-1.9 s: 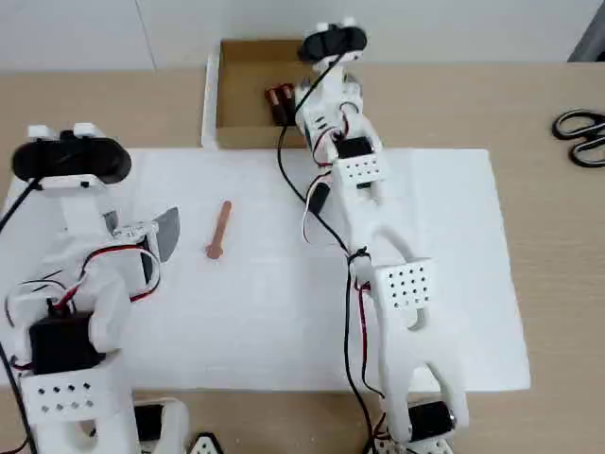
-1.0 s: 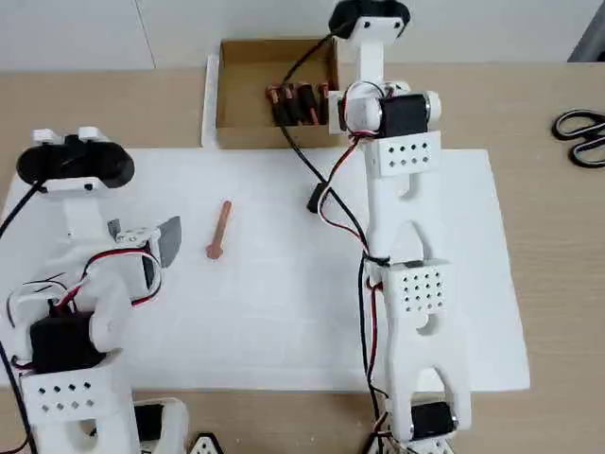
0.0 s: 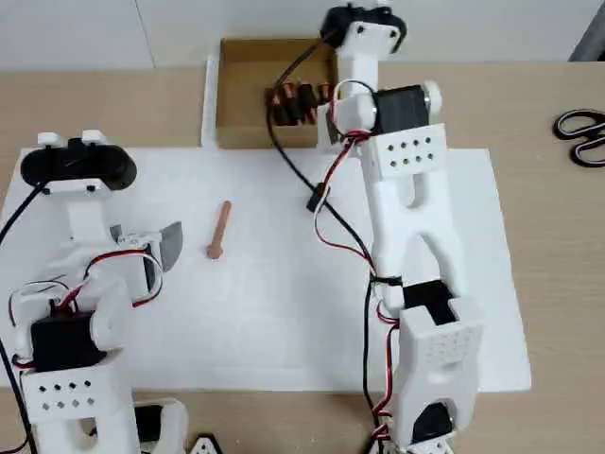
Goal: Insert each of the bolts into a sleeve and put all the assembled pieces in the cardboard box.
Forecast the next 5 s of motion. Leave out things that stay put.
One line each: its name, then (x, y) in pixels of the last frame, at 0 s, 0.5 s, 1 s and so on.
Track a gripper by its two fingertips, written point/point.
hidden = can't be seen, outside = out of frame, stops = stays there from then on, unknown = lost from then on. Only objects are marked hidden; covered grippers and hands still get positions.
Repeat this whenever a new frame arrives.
black sleeve: (318, 198) (318, 198) (318, 198) (318, 199) (320, 200) (333, 204) (352, 191) (356, 216) (353, 227) stops
right gripper: (329, 147)/(372, 149) (298, 182)/(339, 176) (296, 196)/(335, 188) (300, 198)/(336, 192) (306, 200)/(338, 197) (322, 201)/(347, 203) (340, 184)/(363, 188) (345, 212)/(368, 211) (341, 222)/(364, 220) stops

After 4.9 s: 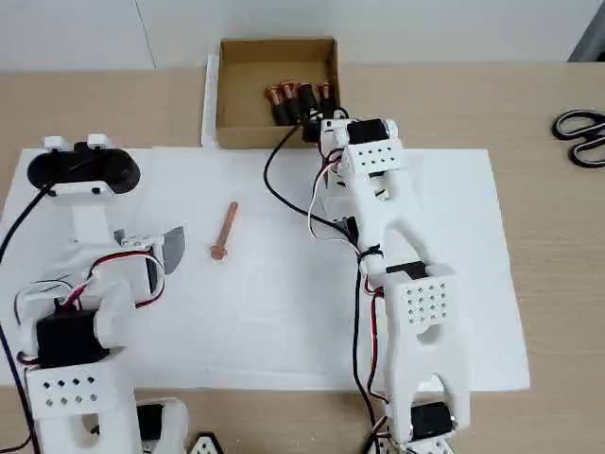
copper bolt: (225, 231) (221, 232) (221, 232) (221, 231) (221, 231) (222, 231) (222, 229) (224, 225) (233, 217) (234, 232) (234, 238)
black sleeve: (354, 230) (358, 229) (378, 215) (385, 218) stops
left gripper: (124, 228)/(183, 226) (124, 228)/(183, 226) (156, 230)/(211, 237) (183, 241)/(225, 250) (194, 247)/(224, 254) (204, 243)/(228, 251) (208, 240)/(227, 247) (209, 231)/(222, 239) (214, 217)/(216, 228) (215, 226)/(215, 236) (208, 197)/(211, 210)
right gripper: (342, 224)/(365, 222) (347, 224)/(370, 222) (366, 210)/(389, 208) (373, 214)/(396, 211) stops

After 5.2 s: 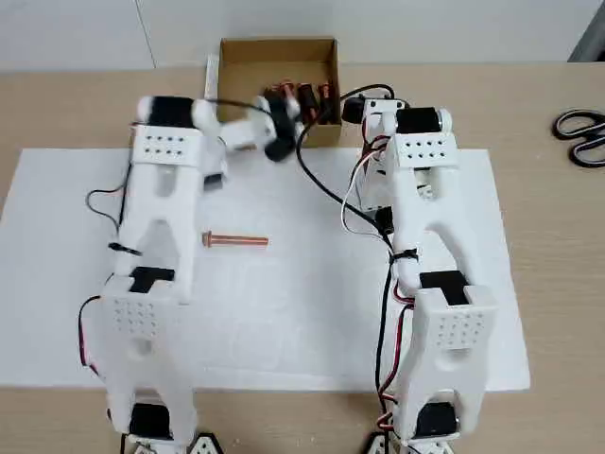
copper bolt: (233, 240) (233, 240) (233, 240) (233, 240) (233, 240) (233, 240) (233, 240) (232, 245) (224, 240) (211, 210) (226, 192)
black sleeve: (385, 219) (385, 219) (384, 219) (384, 219) (382, 219) (379, 219) (379, 219) (379, 219) (380, 217) (381, 212) (391, 180)
left gripper: (203, 177)/(208, 191) (156, 159)/(176, 169) (159, 181)/(183, 183) (197, 232)/(217, 220) (210, 248)/(227, 231) (204, 238)/(224, 219) (202, 251)/(223, 226) (204, 257)/(222, 233) (205, 238)/(218, 225) (195, 201)/(209, 190) (216, 177)/(233, 174)
right gripper: (373, 216)/(396, 213) (373, 216)/(396, 213) (373, 216)/(396, 213) (372, 216)/(395, 213) (371, 216)/(393, 213) (368, 216)/(390, 213) (368, 216)/(390, 213) (368, 216)/(390, 213) (368, 213)/(391, 211) (369, 208)/(393, 206) (379, 175)/(404, 173)

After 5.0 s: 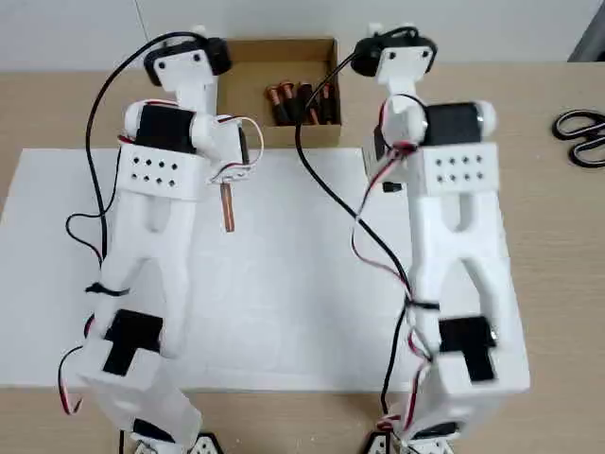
copper bolt: (226, 192) (223, 184) (241, 171) (262, 140) (255, 117) (230, 139) (270, 168) (302, 192) (302, 200) (301, 204) (307, 221)
black sleeve: (391, 180) (405, 157) hidden hidden hidden hidden hidden hidden hidden hidden hidden
left gripper: (216, 177)/(233, 174) (210, 171)/(227, 165) (229, 154)/(246, 150) (248, 120)/(267, 115) (236, 87)/(258, 80) (205, 111)/(232, 102) (252, 144)/(275, 138) (289, 170)/(310, 166) (290, 178)/(311, 176) (287, 185)/(308, 184) (295, 205)/(316, 205)
right gripper: (379, 175)/(404, 173) (389, 161)/(416, 157) (361, 191)/(386, 183) (324, 234)/(347, 223) (324, 238)/(347, 228) (320, 244)/(343, 235) (309, 249)/(332, 239) (299, 254)/(321, 244) stops

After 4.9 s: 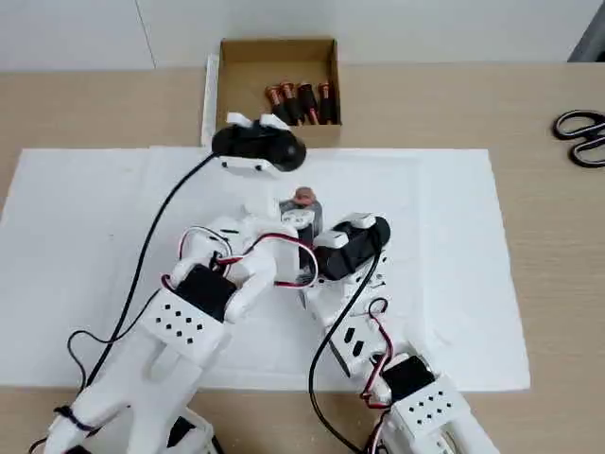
copper bolt: (306, 218) (308, 234) (308, 237) (308, 240) (309, 246) (309, 248) hidden (307, 138) hidden hidden hidden
left gripper: (295, 201)/(316, 201) (297, 221)/(319, 222) (296, 225)/(319, 227) (294, 226)/(319, 231) (293, 228)/(327, 239) (259, 228)/(315, 234) (183, 233)/(258, 239) (154, 257)/(236, 263) stops
right gripper: (300, 256)/(322, 246) (300, 256)/(322, 246) (300, 256)/(322, 246) (300, 256)/(322, 246) (300, 256)/(322, 246) (300, 256)/(322, 246) (308, 246)/(331, 236) (295, 142)/(319, 133) (272, 112)/(293, 105) (253, 91)/(273, 84) (249, 92)/(282, 84)

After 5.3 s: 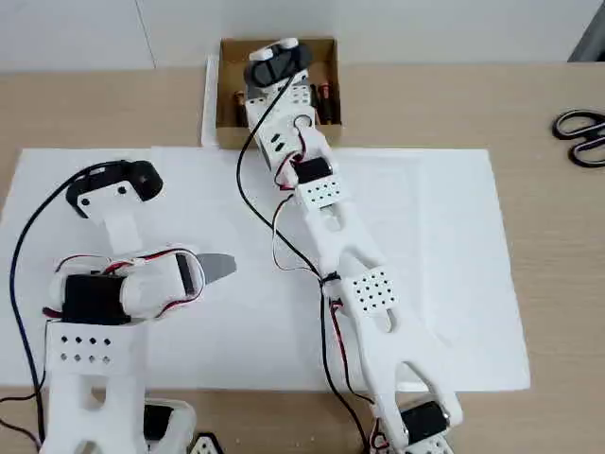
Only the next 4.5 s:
left gripper: (153, 257)/(235, 262) (140, 231)/(231, 226) (136, 241)/(225, 240) (133, 251)/(220, 254) (145, 262)/(224, 266) (166, 274)/(236, 275) (180, 281)/(243, 280) stops
right gripper: (248, 86)/(299, 76) (298, 40)/(347, 28) (370, 104)/(435, 95) (442, 167)/(523, 162) (454, 214)/(534, 212) (426, 248)/(495, 249) (409, 270)/(471, 273) (409, 273)/(469, 276) stops

